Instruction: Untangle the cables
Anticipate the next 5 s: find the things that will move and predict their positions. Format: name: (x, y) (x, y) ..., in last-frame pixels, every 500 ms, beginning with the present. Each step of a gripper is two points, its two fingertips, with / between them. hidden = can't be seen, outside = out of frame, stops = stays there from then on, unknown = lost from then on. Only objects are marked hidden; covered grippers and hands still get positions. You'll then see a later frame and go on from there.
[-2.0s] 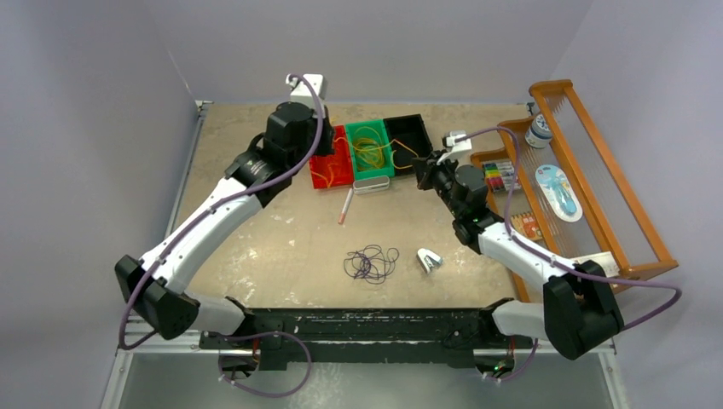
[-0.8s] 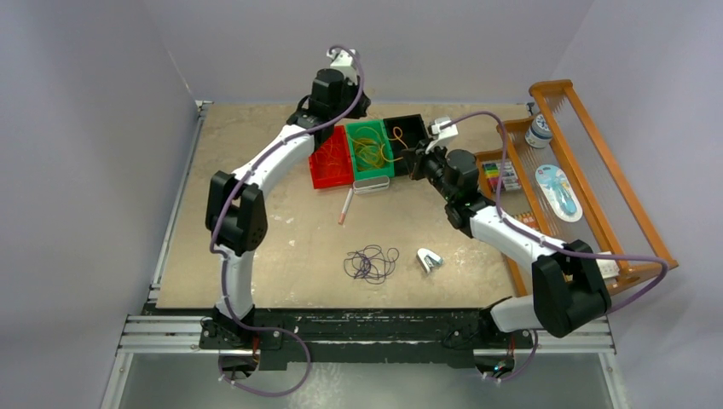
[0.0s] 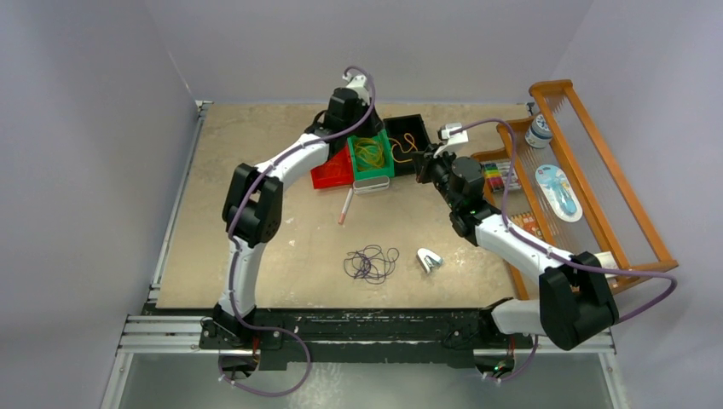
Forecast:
robot's left gripper: (383, 125)/(384, 125) (370, 149)/(371, 149) (367, 152)/(368, 152) (370, 153)/(371, 153) (371, 152)/(373, 152) (365, 148)/(373, 148) (356, 144)/(366, 143) (327, 130)/(342, 129) (313, 140)/(329, 140) (313, 140)/(328, 140) (318, 122)/(333, 120)
robot's right gripper: (413, 152)/(413, 152) (409, 152)/(409, 152) (406, 148)/(406, 148) (405, 149)/(405, 149) (405, 148)/(405, 148) (401, 151)/(401, 151) (393, 136)/(393, 136) (377, 128)/(377, 128) (371, 134)/(371, 134) (371, 140)/(371, 140) (366, 151)/(366, 151)

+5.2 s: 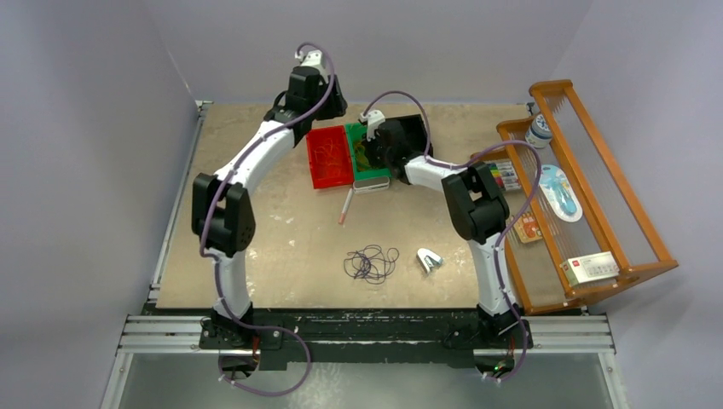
robot's left gripper: (332, 106)/(345, 105) (349, 122)/(361, 121) (348, 116)/(360, 116) (352, 123)/(361, 123) (355, 123)/(363, 123) (360, 124)/(361, 124) (362, 124)/(363, 124) (360, 128)/(361, 128) (360, 129)/(361, 129) (359, 135)/(360, 135) (359, 137)/(360, 137)
robot's right gripper: (367, 154)/(367, 154) (367, 162)/(367, 162) (367, 165)/(368, 165) stops

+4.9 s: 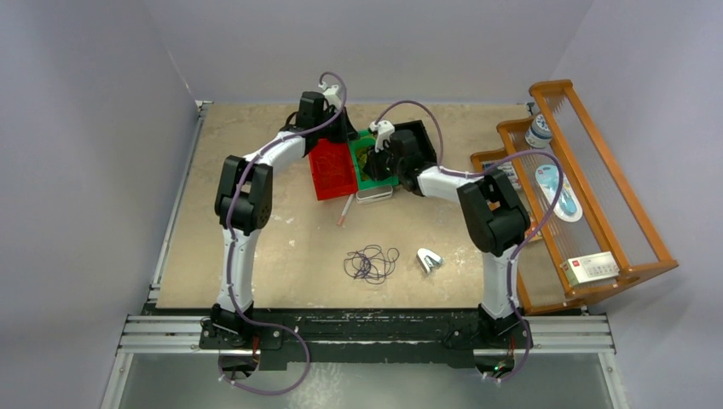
robot's left gripper: (359, 137)/(360, 137) (359, 139)/(360, 139) (359, 135)/(362, 136) (355, 121)/(361, 121) (319, 123)/(326, 121) (290, 140)/(297, 138) (286, 145)/(294, 143) (287, 145)/(294, 143) (286, 145)/(294, 143) (285, 145)/(296, 143) (314, 163)/(325, 163)
robot's right gripper: (364, 169)/(368, 167) (371, 148)/(380, 144) (376, 146)/(386, 143) (376, 145)/(386, 141) (368, 140)/(377, 137) (363, 133)/(372, 131) (363, 133)/(373, 131) (366, 134)/(370, 133) (364, 141)/(369, 139) (366, 131)/(379, 127) (389, 156)/(402, 152)

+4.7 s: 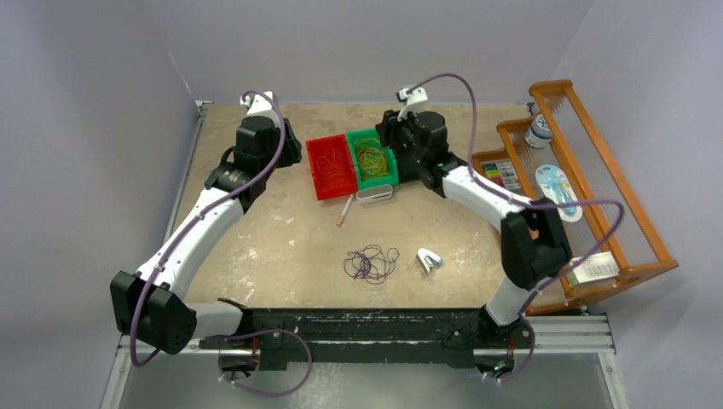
thin purple cable: (371, 263) (371, 263) (371, 263) (372, 257) (376, 247) (379, 240) (381, 224) (374, 207) (368, 196) (348, 177) (330, 170)
robot's left gripper: (288, 147)/(299, 145) (339, 196)/(350, 198) (366, 243)/(376, 247) (366, 250)/(369, 251) (372, 229)/(373, 229) (370, 211)/(371, 211) (375, 191)/(376, 191) (376, 166)/(377, 166) (357, 118)/(358, 119) (285, 68)/(286, 68) (228, 49)/(230, 49)
robot's right gripper: (376, 126)/(389, 122) (400, 191)/(413, 189) (404, 200)/(417, 199) (403, 199)/(416, 198) (397, 202)/(412, 198) (389, 212)/(401, 203) (376, 219)/(386, 207) (366, 213)/(373, 205) (368, 218)/(371, 215) (372, 222)/(375, 221) (377, 225)/(379, 225)

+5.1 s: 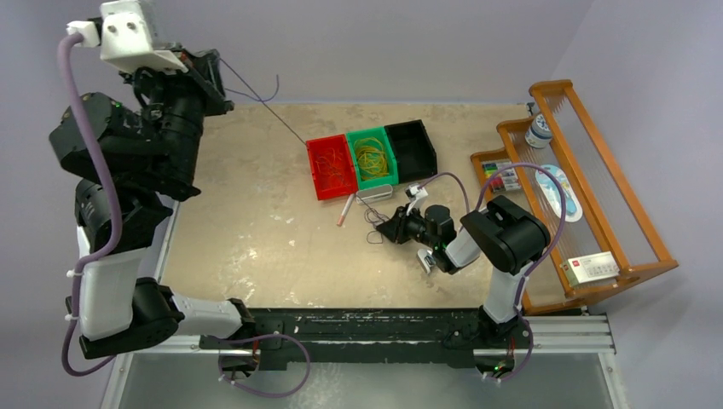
thin purple cable: (325, 169) (309, 165) (314, 166) (316, 170) (320, 179) (316, 193) (322, 192) (324, 192) (323, 191) (334, 197) (347, 197)
robot's left gripper: (209, 48)/(211, 48) (150, 48)/(153, 47) (160, 51)/(162, 50) (121, 66)/(124, 65) (181, 53)/(184, 53) (267, 57)/(269, 58) (272, 58)/(274, 58) (272, 57)/(274, 58) (271, 58)/(273, 59) (262, 89)/(264, 89) (282, 118)/(283, 118)
robot's right gripper: (377, 225)/(380, 224) (380, 225)/(382, 224) (392, 223)/(393, 222) (399, 220)/(400, 220) (397, 213)/(405, 211) (378, 214)/(390, 198) (339, 214)/(347, 193) (337, 220)/(344, 202) (342, 212)/(342, 212) (357, 176)/(357, 176) (358, 163)/(358, 163)

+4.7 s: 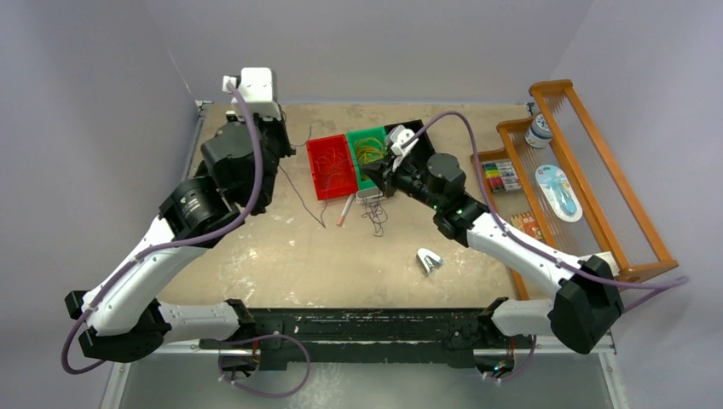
thin purple cable: (342, 200) (352, 194) (352, 197) (362, 189) (368, 203) (372, 215) (371, 213) (369, 211) (368, 204) (367, 192) (374, 169)
robot's left gripper: (276, 111)/(278, 111) (278, 125)/(279, 125) (295, 136)/(297, 136) (298, 139)/(299, 139) (301, 157)/(315, 157) (301, 162)/(319, 164) (360, 183)/(374, 192) (376, 178)/(389, 188) (385, 203)/(394, 210) (374, 234)/(382, 239) (359, 237)/(367, 240)
robot's right gripper: (361, 167)/(361, 167) (359, 163)/(359, 163) (360, 180)/(360, 180) (375, 145)/(375, 145) (374, 154)/(374, 154) (374, 148)/(374, 148) (379, 141)/(379, 141) (372, 145)/(372, 145) (373, 133)/(373, 133) (382, 117)/(382, 117) (419, 71)/(419, 71)

